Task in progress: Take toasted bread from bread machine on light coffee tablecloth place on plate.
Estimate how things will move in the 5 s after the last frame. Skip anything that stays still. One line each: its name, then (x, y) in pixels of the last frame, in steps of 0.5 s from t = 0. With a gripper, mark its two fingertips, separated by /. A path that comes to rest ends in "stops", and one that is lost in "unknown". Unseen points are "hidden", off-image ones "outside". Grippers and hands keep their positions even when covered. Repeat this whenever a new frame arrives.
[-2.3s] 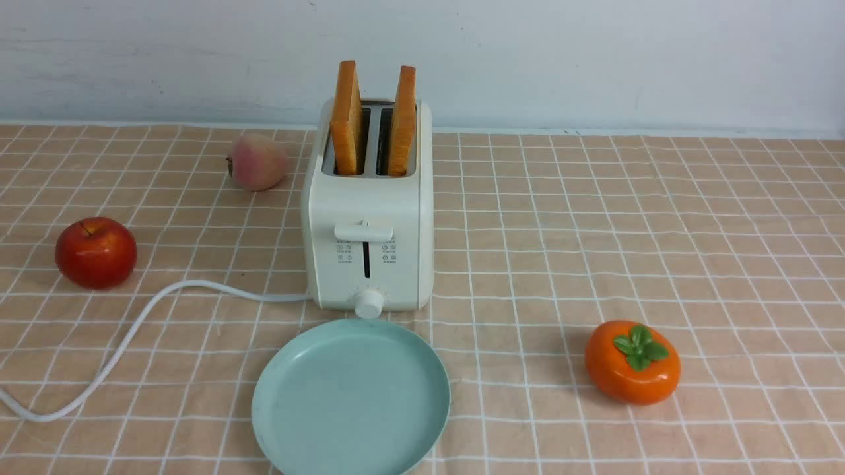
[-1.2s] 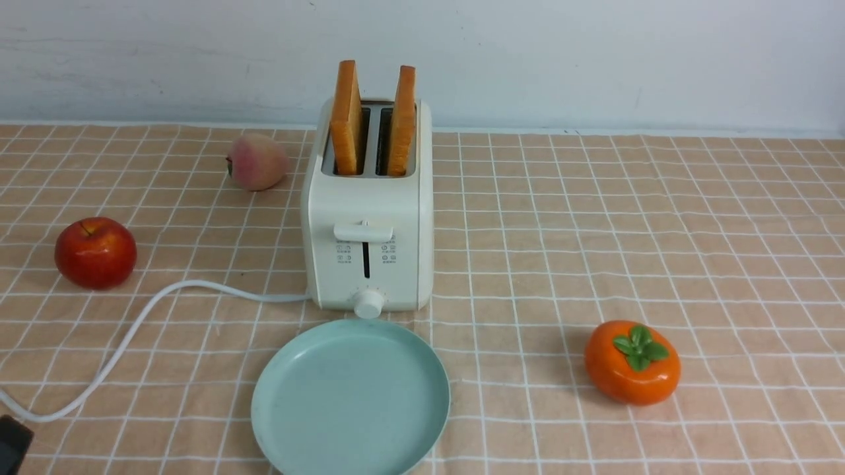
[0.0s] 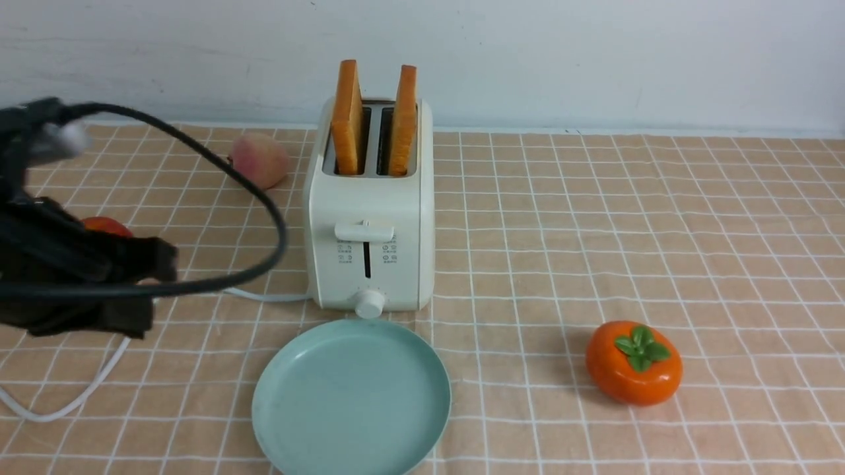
toasted bread slice: (347, 128) (347, 128) (341, 125) (326, 161) (340, 260) (366, 380) (354, 398) stops
toasted bread slice: (403, 129) (403, 129) (403, 129) (403, 129) (403, 129) (403, 129) (403, 129) (403, 129) (404, 149) (408, 200) (393, 278)
robot's left gripper: (127, 309)/(127, 309) (300, 135)/(304, 135) (313, 133)/(359, 130) outside (319, 309)/(330, 306) (327, 377)/(350, 372) (180, 384)/(201, 385) outside outside outside outside
robot's right gripper: outside (826, 358)/(827, 358) (795, 334)/(796, 334) (799, 291)/(800, 292) (798, 289)/(800, 290) (795, 296)/(797, 297) (782, 232)/(784, 232) (486, 117)/(509, 119) (387, 121)/(432, 130) outside (385, 261)/(393, 260)

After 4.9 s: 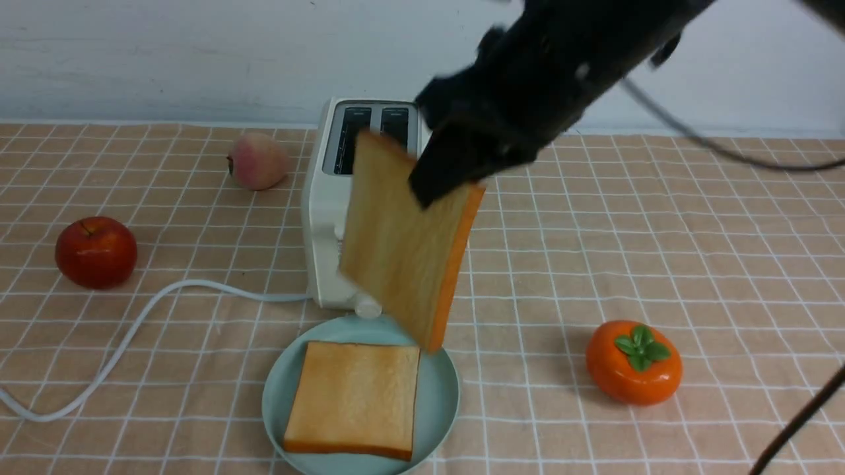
toasted bread slice: (411, 240) (343, 395) (354, 408) stops
robot's left gripper: outside outside outside outside outside outside outside outside/(1, 422) outside stops
robot's right gripper: (417, 187)/(426, 186) (357, 358)/(364, 358) (402, 305)/(432, 302) outside outside outside outside outside outside outside outside

